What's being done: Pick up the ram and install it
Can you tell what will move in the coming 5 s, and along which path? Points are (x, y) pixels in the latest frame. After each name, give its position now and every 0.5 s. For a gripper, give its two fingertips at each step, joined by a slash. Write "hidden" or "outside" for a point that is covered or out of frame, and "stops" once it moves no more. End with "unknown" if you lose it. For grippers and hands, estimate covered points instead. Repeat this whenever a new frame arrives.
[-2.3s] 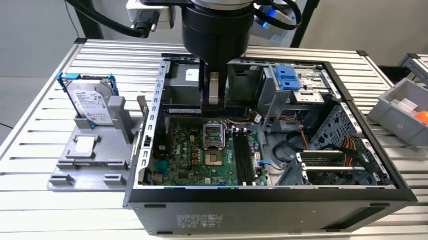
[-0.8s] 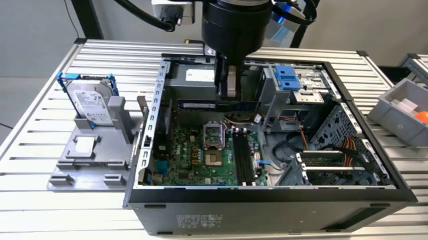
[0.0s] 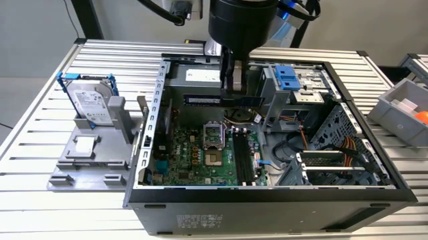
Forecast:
RAM stick: (223, 101) (227, 99) (230, 96) (233, 94) (237, 91) (242, 90) (247, 89) (252, 87) (257, 86) stops
gripper: (226, 103)/(226, 103) (228, 100)/(228, 100) (230, 98)/(230, 98) (233, 95)/(233, 95) (238, 93)/(238, 93) (244, 91)/(244, 91) (249, 89)/(249, 89) (253, 87)/(253, 87) (257, 87)/(257, 87) (260, 87)/(260, 87) (261, 87)/(261, 87)

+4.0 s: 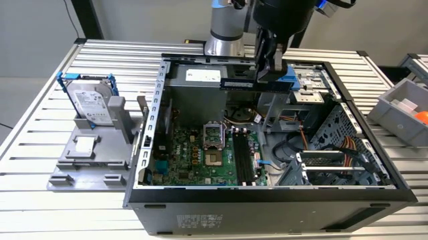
RAM stick: (257, 86) (258, 86) (260, 86) (261, 86) (263, 86) (264, 87) (265, 87) (269, 88) (273, 89) (277, 90) (279, 92)
gripper: (257, 87)/(257, 87) (260, 87)/(260, 87) (261, 87)/(261, 87) (262, 87)/(262, 87) (263, 88)/(263, 88) (264, 89)/(264, 89) (265, 89)/(265, 89) (270, 89)/(270, 89) (274, 90)/(274, 90) (277, 92)/(277, 92) (280, 94)/(280, 94)

